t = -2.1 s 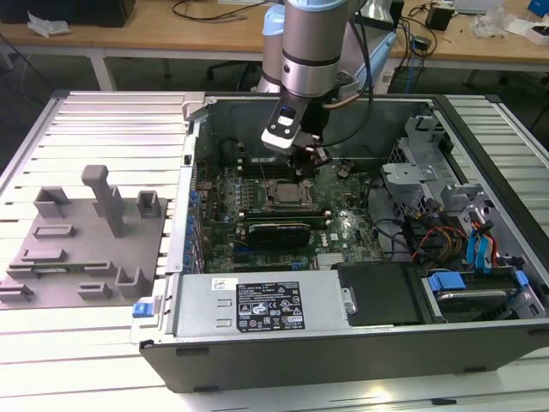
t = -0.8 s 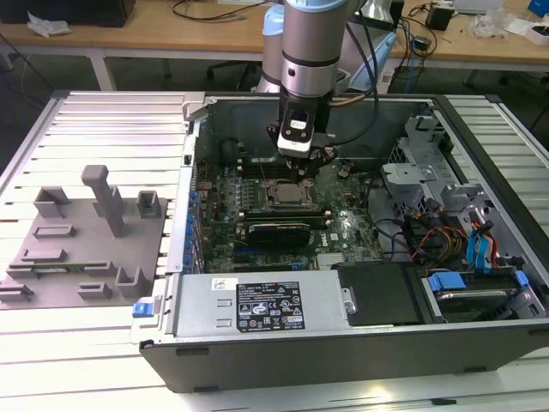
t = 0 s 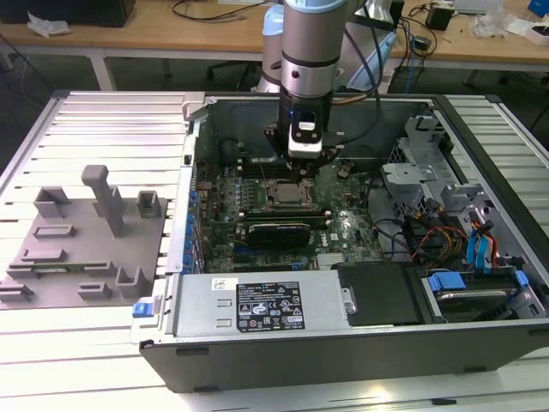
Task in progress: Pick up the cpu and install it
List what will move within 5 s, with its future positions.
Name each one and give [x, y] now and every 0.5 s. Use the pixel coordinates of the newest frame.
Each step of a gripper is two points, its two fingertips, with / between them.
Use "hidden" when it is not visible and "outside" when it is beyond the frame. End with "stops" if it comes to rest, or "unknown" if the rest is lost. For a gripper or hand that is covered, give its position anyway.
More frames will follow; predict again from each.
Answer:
gripper: [297, 182]/[296, 182] [297, 182]/[297, 181] [297, 181]/[297, 181] [297, 181]/[297, 181] [297, 181]/[297, 181] [297, 182]/[297, 182] [295, 184]/[295, 184] [293, 187]/[292, 188] [291, 190]/[291, 190] [287, 190]/[286, 190] [283, 190]/[283, 190]

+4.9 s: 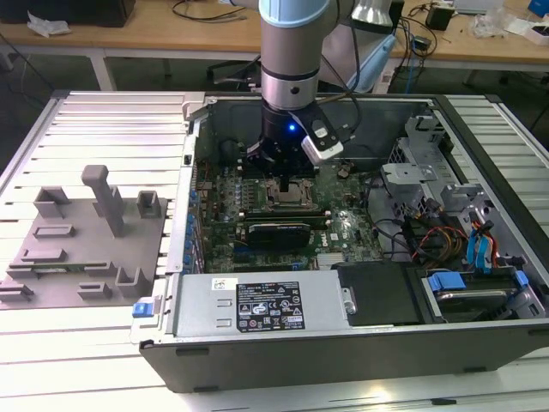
gripper: [283, 190]/[283, 190] [283, 190]/[283, 190] [279, 192]/[279, 192] [274, 193]/[274, 193] [272, 195]/[271, 195] [271, 196]/[271, 196] [271, 197]/[271, 197] [271, 197]/[271, 197] [271, 197]/[271, 197] [272, 194]/[271, 194] [272, 190]/[272, 190]

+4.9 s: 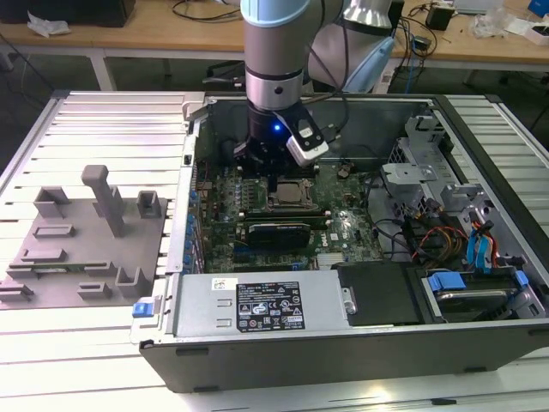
gripper: [272, 190]/[272, 190] [272, 189]/[272, 189] [275, 189]/[275, 189] [287, 188]/[287, 188] [291, 188]/[291, 188] [291, 185]/[291, 185] [291, 185]/[291, 185] [291, 184]/[291, 184] [291, 184]/[291, 184] [292, 181]/[291, 181] [292, 176]/[292, 176]

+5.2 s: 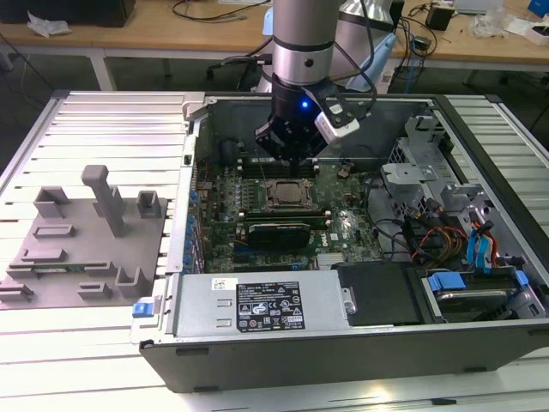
gripper: [293, 175]/[292, 175] [293, 174]/[292, 174] [291, 174]/[291, 174] [282, 174]/[282, 174] [273, 174]/[273, 174] [268, 174]/[267, 174] [263, 174]/[262, 174] [255, 174]/[255, 174] [253, 170]/[252, 170] [250, 163]/[250, 163] [249, 157]/[249, 157]

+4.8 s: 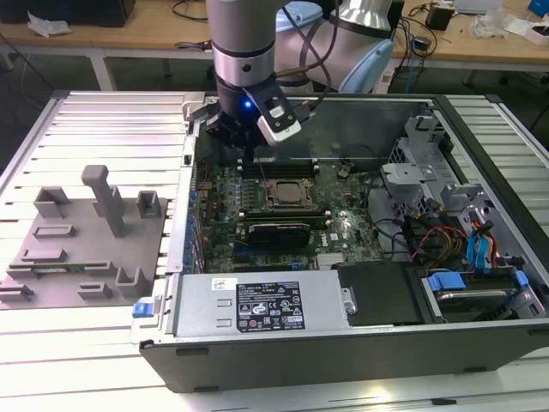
metal CPU socket lever: [262, 169] [262, 169] [262, 169] [263, 169] [266, 168] [284, 171] stops
gripper: [249, 159]/[249, 159] [248, 155]/[248, 155] [248, 156]/[248, 156] [251, 157]/[251, 157] [258, 157]/[257, 157] [270, 157]/[270, 157] [272, 157]/[272, 157] [273, 161]/[273, 161] [276, 164]/[275, 164] [279, 166]/[279, 166] [283, 168]/[283, 168]

